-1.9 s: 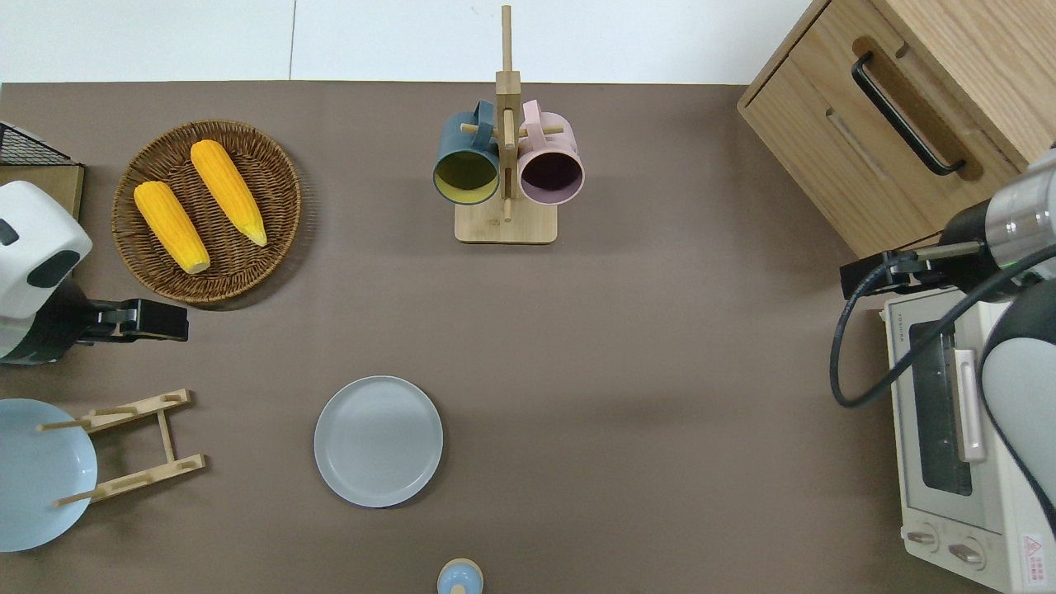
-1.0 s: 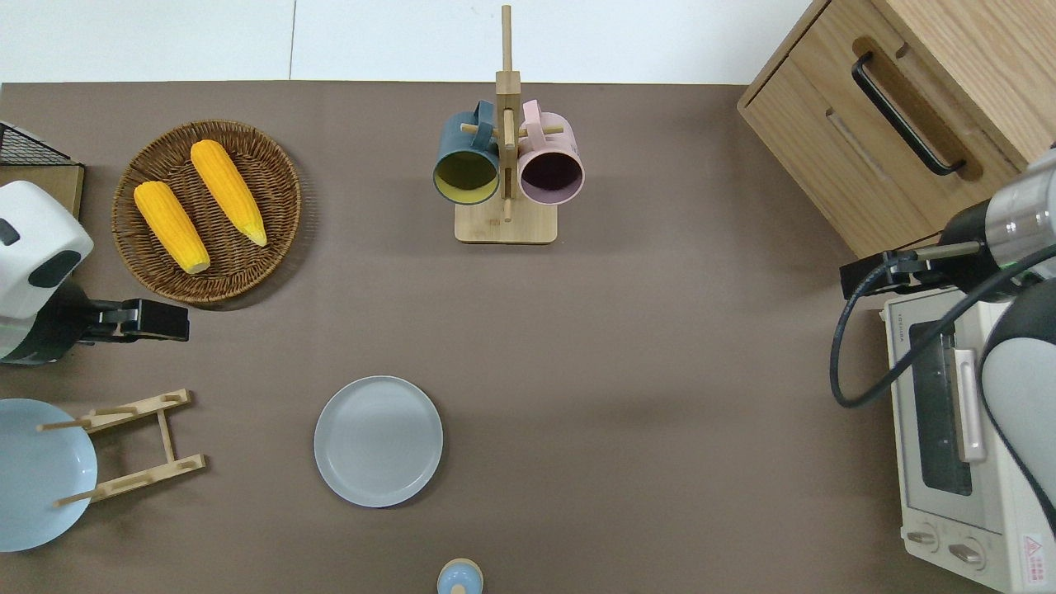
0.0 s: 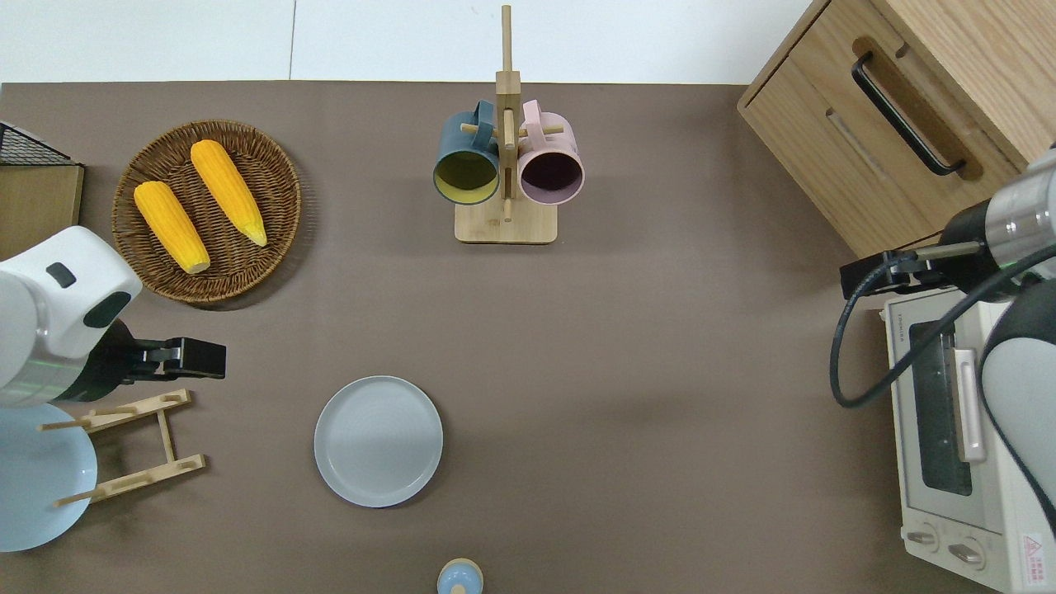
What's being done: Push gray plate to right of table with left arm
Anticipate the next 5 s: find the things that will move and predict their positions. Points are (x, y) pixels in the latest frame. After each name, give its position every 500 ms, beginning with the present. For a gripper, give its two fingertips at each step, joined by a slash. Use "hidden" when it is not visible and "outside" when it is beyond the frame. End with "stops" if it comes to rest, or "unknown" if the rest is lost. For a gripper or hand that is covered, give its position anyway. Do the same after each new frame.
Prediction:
robot's left gripper: (221, 371)/(136, 376) (257, 390)/(179, 393) (281, 403)/(208, 407) (294, 412)/(225, 417) (315, 419)/(249, 425) (324, 428)/(260, 434) (341, 432)/(280, 438) (343, 434)/(284, 440) (330, 435)/(307, 438) (320, 435)/(317, 436) (323, 436)/(323, 436)

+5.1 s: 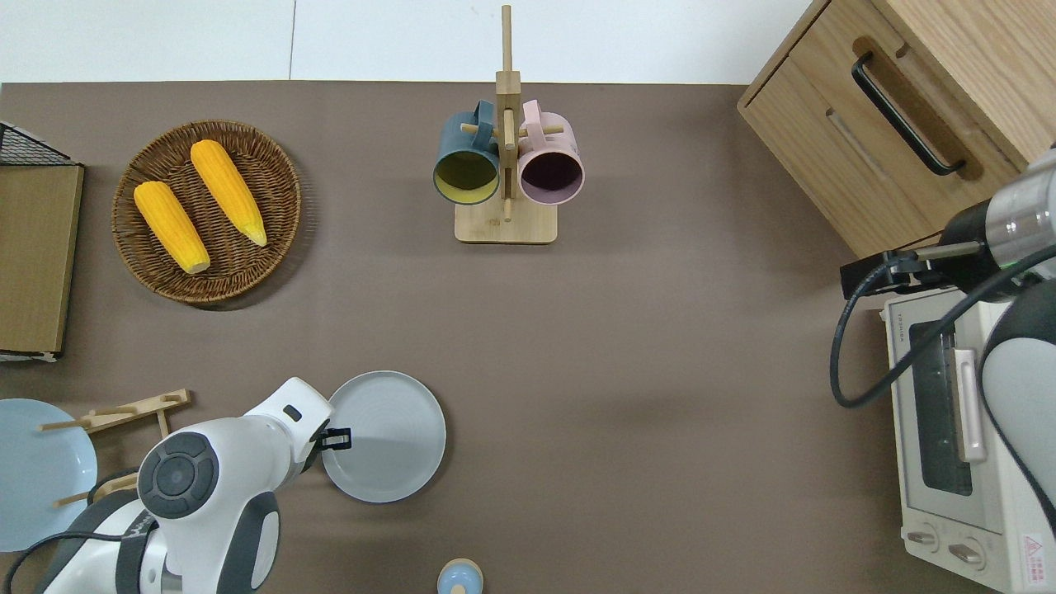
gray plate: (383, 436) (429, 427) (483, 419) (531, 421) (579, 424) (608, 424) (654, 423) (700, 422) stops
robot's left gripper: (327, 436)/(326, 436) (366, 435)/(365, 436) (420, 430)/(420, 430) (484, 435)/(483, 435) (538, 443)/(537, 443) (579, 446)/(578, 446) (622, 446)/(621, 446) (644, 446)/(643, 446) (647, 444)/(642, 446) (678, 423)/(624, 448) (628, 399)/(572, 418)

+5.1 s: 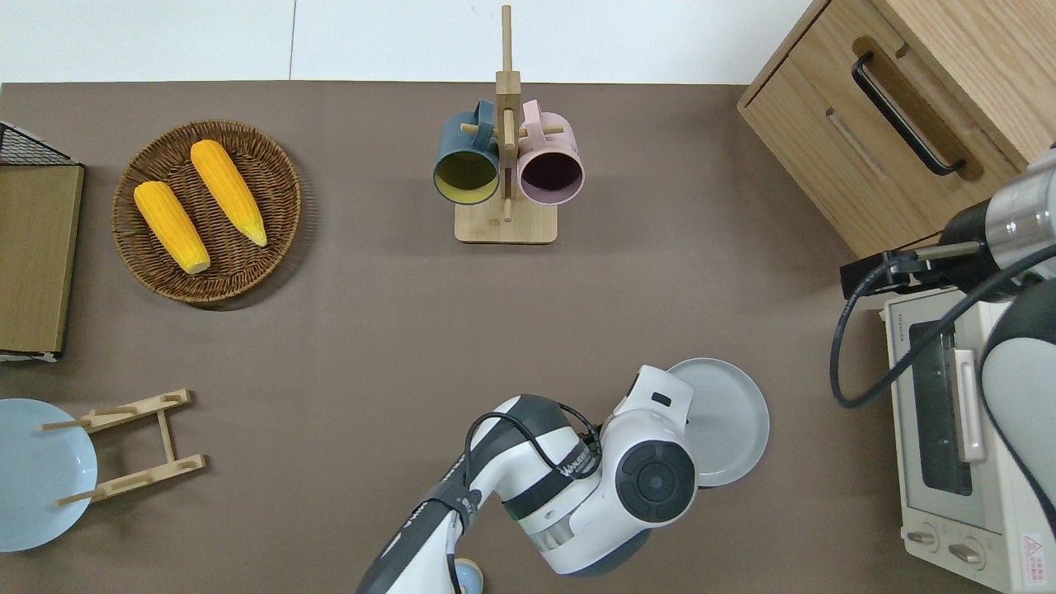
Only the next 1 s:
robot's left gripper: (618, 397)/(561, 415) (501, 382)/(436, 393) (362, 368)/(287, 375)

